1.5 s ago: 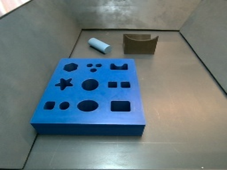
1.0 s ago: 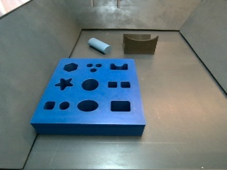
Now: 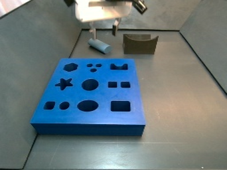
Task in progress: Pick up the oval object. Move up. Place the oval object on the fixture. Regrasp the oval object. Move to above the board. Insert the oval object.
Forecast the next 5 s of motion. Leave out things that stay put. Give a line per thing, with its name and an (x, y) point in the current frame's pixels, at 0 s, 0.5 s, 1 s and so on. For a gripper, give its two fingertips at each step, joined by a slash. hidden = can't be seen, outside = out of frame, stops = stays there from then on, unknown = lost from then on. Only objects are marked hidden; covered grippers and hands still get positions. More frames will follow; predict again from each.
light blue oval peg: (100, 45) (100, 45) (100, 45) (100, 45) (100, 45) (100, 45) (102, 43) (103, 40) (103, 31) (103, 20) (103, 8)
gripper: (114, 36)/(96, 40) (109, 39)/(93, 44) (109, 45)/(94, 50) (109, 45)/(93, 50) (105, 46)/(98, 48) (104, 46)/(97, 48) (106, 45)/(99, 47) (107, 40)/(100, 42) (107, 32)/(99, 35) (107, 22)/(99, 24) (106, 7)/(98, 9)

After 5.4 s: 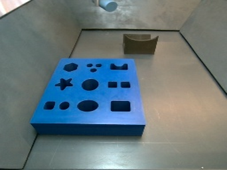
light blue oval peg: (105, 4) (116, 8) (126, 10) (135, 5) (143, 2) (144, 1) (144, 9) (142, 28) (141, 37) stops
gripper: (110, 5)/(100, 6) (121, 10)/(110, 10) (131, 12)/(120, 13) (140, 8)/(129, 8) (150, 5)/(139, 6) (150, 5)/(139, 5) (149, 11)/(139, 11) (147, 32)/(137, 32) (152, 41)/(131, 41) (156, 27)/(134, 26) (159, 13)/(135, 12)

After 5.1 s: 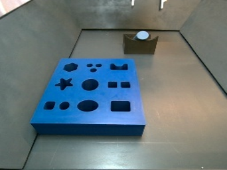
gripper: (160, 10)/(135, 8) (163, 2)/outside (161, 2)/outside (160, 1)/outside outside outside outside (156, 0)/outside (152, 18)/(130, 18) (150, 32)/(129, 32) (149, 38)/(129, 38)

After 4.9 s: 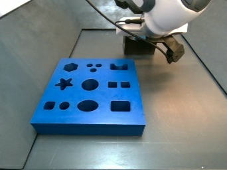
light blue oval peg: (140, 38) (140, 38) (153, 22) (159, 10) (160, 0) (150, 0) hidden hidden (109, 2) (113, 15) (109, 37)
gripper: (149, 38)/(129, 38) (145, 38)/(135, 38) (157, 25)/(147, 25) (169, 7)/(158, 7) outside outside outside outside outside (130, 8)/(105, 7) (126, 37)/(103, 36)

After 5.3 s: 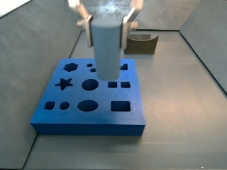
light blue oval peg: (107, 50) (99, 61) (92, 73) (85, 82) (83, 86) (82, 88) (84, 87) stops
gripper: (119, 48)/(96, 47) (99, 70)/(79, 68) (100, 73)/(80, 71) (97, 78)/(78, 76) (93, 84)/(74, 82) (93, 85)/(74, 83) (94, 83)/(76, 82) (94, 83)/(75, 83) (94, 84)/(75, 83) (93, 84)/(74, 83) (99, 84)/(80, 83)

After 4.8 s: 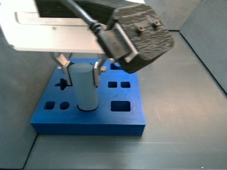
blue board with shaped holes: (90, 94) (91, 93) (92, 92) (91, 91) (91, 91) (93, 90) (94, 90) (95, 90) (93, 90) (92, 90) (92, 89)
gripper: (96, 83)/(77, 83) (98, 85)/(80, 84) (97, 85)/(79, 85) (95, 85)/(77, 86) (94, 86)/(76, 86) (101, 84)/(83, 85) (100, 84)/(82, 85) (99, 85)/(81, 86) (98, 86)/(80, 87) (95, 87)/(78, 87) (95, 87)/(78, 87)

